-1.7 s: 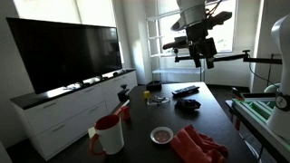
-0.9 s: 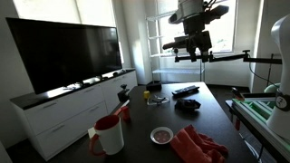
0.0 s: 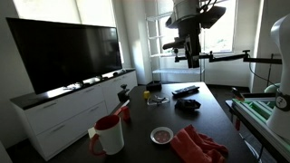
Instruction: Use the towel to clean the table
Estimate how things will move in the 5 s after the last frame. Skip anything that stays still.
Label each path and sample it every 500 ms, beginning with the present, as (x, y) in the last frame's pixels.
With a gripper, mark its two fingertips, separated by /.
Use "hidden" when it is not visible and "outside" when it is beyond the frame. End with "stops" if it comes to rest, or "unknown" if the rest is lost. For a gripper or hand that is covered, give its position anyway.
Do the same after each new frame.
gripper: (191, 68)/(196, 69) (175, 76)/(169, 76) (167, 76)/(159, 75) (170, 83)/(164, 86) (174, 90)/(170, 95) (178, 97)/(177, 106) (175, 99)/(177, 110) (182, 110)/(188, 125) (179, 121)/(188, 139) (184, 125)/(195, 143) (188, 132)/(198, 145)

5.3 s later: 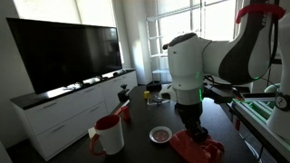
red towel: (196, 147) (192, 143) (189, 129) (189, 123) (192, 128) (197, 139) (203, 149) (190, 121) (189, 118) stops
small white and pink dish: (160, 135) (157, 133) (154, 132) stops
gripper: (190, 136)/(195, 143) (189, 136)/(191, 138) (184, 120)/(185, 121) (185, 110)/(186, 111) (187, 119)/(188, 120) (191, 129)/(192, 130) (196, 141)/(198, 142) (186, 113)/(187, 114) (186, 107)/(187, 108) (189, 120)/(190, 122) (190, 122)/(191, 123)

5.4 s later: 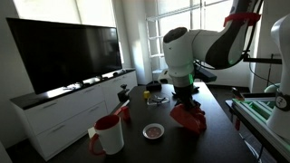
red towel: (189, 118) (192, 122) (196, 127) (199, 136) (197, 135) (191, 123) (191, 123) (192, 132) (192, 137) (188, 146) (188, 145)
gripper: (186, 109)/(187, 110) (187, 110)/(188, 111) (191, 120)/(192, 121) (192, 128)/(193, 130) (190, 127)/(192, 129) (187, 116)/(188, 118) (187, 116)/(188, 118) (186, 124)/(188, 125) (183, 127)/(188, 131) (162, 121)/(171, 136) (157, 104)/(161, 119)

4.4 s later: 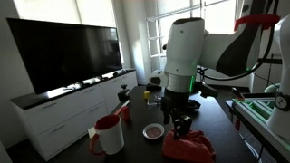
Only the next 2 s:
gripper: (166, 124)/(175, 138) (155, 106)/(159, 122) (170, 78)/(173, 86) (179, 43)/(183, 42) (180, 44)/(184, 43)

